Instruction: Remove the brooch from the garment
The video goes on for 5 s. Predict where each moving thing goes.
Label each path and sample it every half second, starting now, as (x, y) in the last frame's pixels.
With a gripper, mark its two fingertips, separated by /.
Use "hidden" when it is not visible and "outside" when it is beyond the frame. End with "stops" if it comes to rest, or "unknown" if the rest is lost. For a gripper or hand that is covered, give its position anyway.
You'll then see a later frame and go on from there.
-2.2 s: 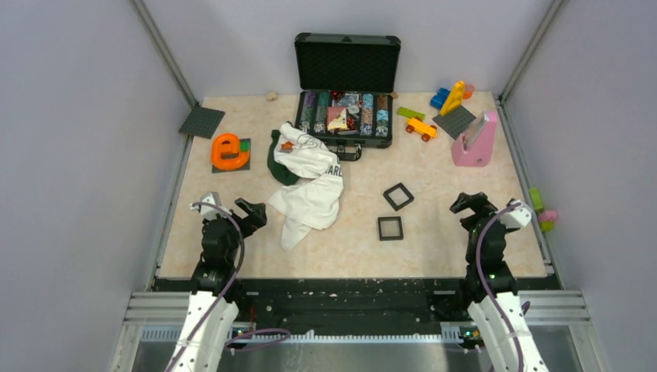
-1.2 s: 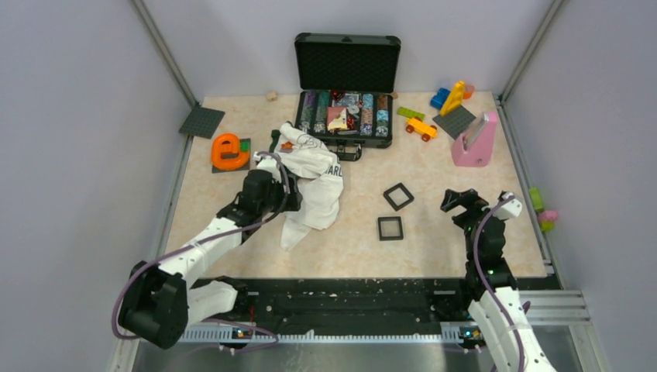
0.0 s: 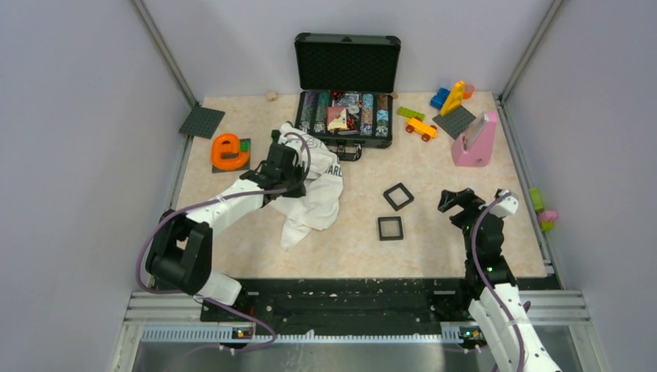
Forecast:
white and green garment: (306, 185) (306, 185) (306, 185) (307, 183) (317, 195) (332, 214) (332, 214) (332, 214) (337, 220) (342, 229) (343, 235)
orange and gold leaf brooch: hidden (286, 146) (286, 146) (286, 146) (291, 157) (299, 174) (299, 174) (299, 174) (308, 187) (317, 202) (318, 209)
robot's left gripper: (304, 190)/(304, 190) (334, 204)/(334, 204) (289, 186)/(316, 187) (308, 200)/(308, 200) (354, 218)/(354, 218) (334, 209)/(351, 211) (281, 193)/(295, 185) (291, 193)/(297, 188) (288, 207)/(288, 207) (309, 255)/(311, 255) (295, 222)/(310, 219)
robot's right gripper: (445, 191)/(467, 205) (444, 191)/(467, 205) (443, 193)/(465, 207) (443, 193)/(465, 207) (442, 193)/(464, 206) (402, 193)/(426, 195) (343, 184)/(361, 180) (322, 176)/(329, 175) (334, 176)/(335, 176) (349, 201)/(356, 200) (337, 202)/(352, 197)

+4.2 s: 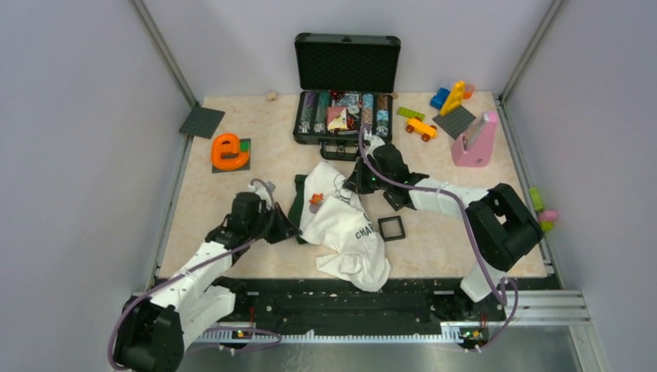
white and green garment: (341, 226) (342, 232) (343, 237) (344, 239) (344, 239) (344, 239) (344, 239) (345, 239) (347, 242) stops
orange and gold leaf brooch: (316, 198) (317, 205) (319, 212) (320, 215) (320, 216) (319, 217) (318, 215) (319, 209) (332, 211) (338, 206) (339, 206)
robot's left gripper: (300, 232)/(300, 232) (302, 241)/(314, 239) (292, 215)/(307, 212) (308, 216)/(322, 215) (308, 213)/(331, 212) (313, 214)/(333, 215) (315, 214)/(328, 215) (320, 208)/(330, 208) (332, 210)/(338, 208) (338, 202)/(341, 201) (338, 202)/(340, 201)
robot's right gripper: (344, 185)/(344, 185) (352, 202)/(364, 199) (325, 207)/(333, 203) (342, 228)/(345, 228) (341, 220)/(345, 219) (346, 223)/(350, 223) (346, 223)/(350, 222) (346, 216)/(350, 214) (342, 215)/(348, 210) (342, 212)/(348, 202) (348, 220)/(355, 195)

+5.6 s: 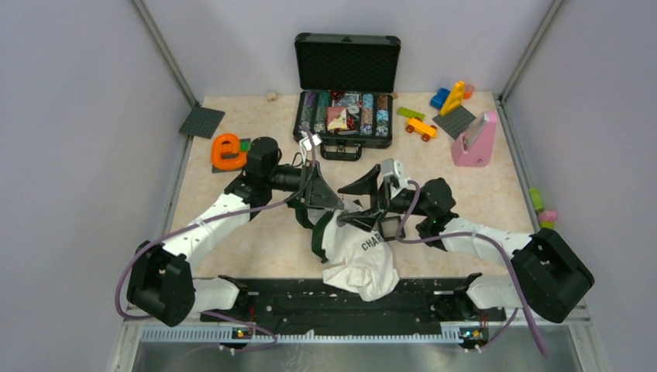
robot's left gripper: (343, 203)/(343, 205) (343, 205)/(343, 206) (342, 205)/(342, 206) (343, 203)/(343, 206) (329, 188)/(333, 194) (316, 184)/(325, 193) (315, 189)/(323, 196) (323, 189)/(326, 195) (328, 193)/(330, 197) (331, 196)/(331, 196) (331, 199)/(331, 199)
robot's right gripper: (337, 216)/(338, 191) (336, 213)/(335, 194) (331, 210)/(330, 198) (328, 204)/(328, 201) (330, 203)/(330, 200) (333, 198)/(334, 195) (336, 197)/(336, 195) (335, 198)/(335, 196) (333, 197)/(333, 195) (332, 197)/(332, 195) (333, 199)/(334, 188)

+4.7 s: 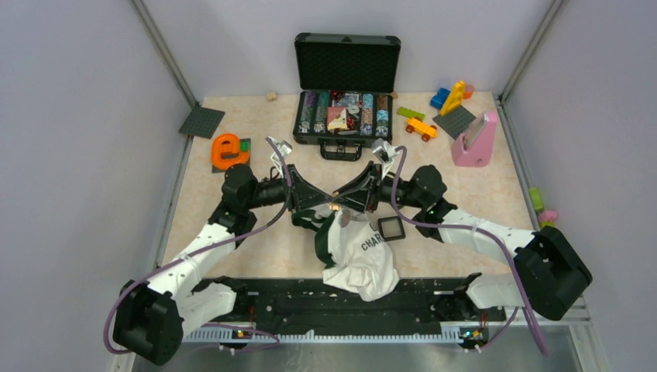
robot's right gripper: (331, 198)/(332, 193) (335, 199)/(337, 187) (337, 205)/(338, 196) (336, 206)/(336, 201) (335, 202)/(335, 200) (333, 199)/(333, 198) (330, 202)/(330, 199) (334, 211)/(337, 200) (334, 223)/(339, 203) (334, 231)/(338, 215) (341, 219)/(341, 218)

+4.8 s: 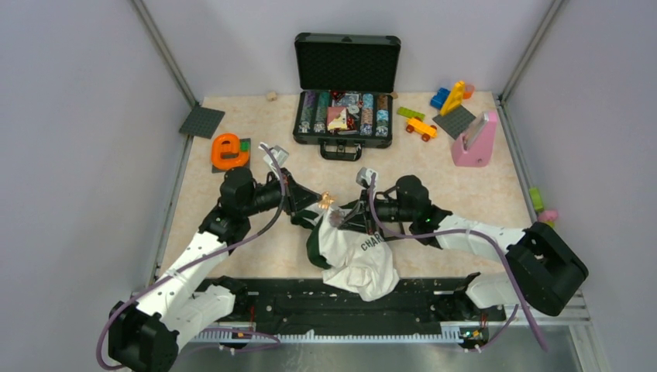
orange and gold leaf brooch: (325, 200) (327, 207) (328, 214) (321, 209) (313, 200) (322, 201) (328, 203) stops
robot's left gripper: (321, 195)/(321, 195) (326, 202)/(326, 202) (325, 212)/(325, 212) (302, 203)/(302, 203) (306, 197)/(306, 197) (322, 198)/(322, 198) stops
robot's right gripper: (338, 225)/(338, 224) (340, 209)/(341, 208) (349, 199)/(349, 198) (357, 191)/(357, 190) (344, 210)/(350, 195) (335, 208)/(337, 194) (332, 205)/(332, 198) (330, 207)/(330, 201) stops

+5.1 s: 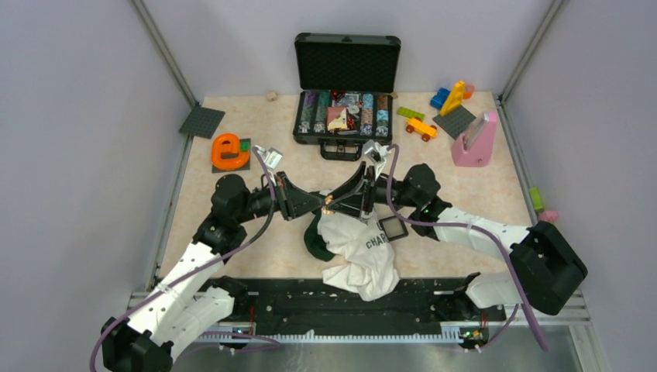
robot's left gripper: (324, 200)/(324, 200) (323, 200)/(323, 200) (320, 200)/(320, 200) (321, 200)/(321, 200) (320, 198)/(320, 198) (320, 198)/(320, 198) (325, 195)/(325, 195) (325, 194)/(325, 194) (325, 194)/(325, 194) (320, 183)/(334, 217) (312, 184)/(330, 210)
robot's right gripper: (326, 206)/(327, 197) (325, 203)/(326, 197) (325, 200)/(326, 196) (325, 208)/(326, 200) (329, 209)/(331, 196) (345, 183)/(353, 183) (344, 182)/(350, 190) (334, 187)/(338, 194) (332, 187)/(333, 188) (334, 183)/(334, 184) (335, 196)/(335, 195)

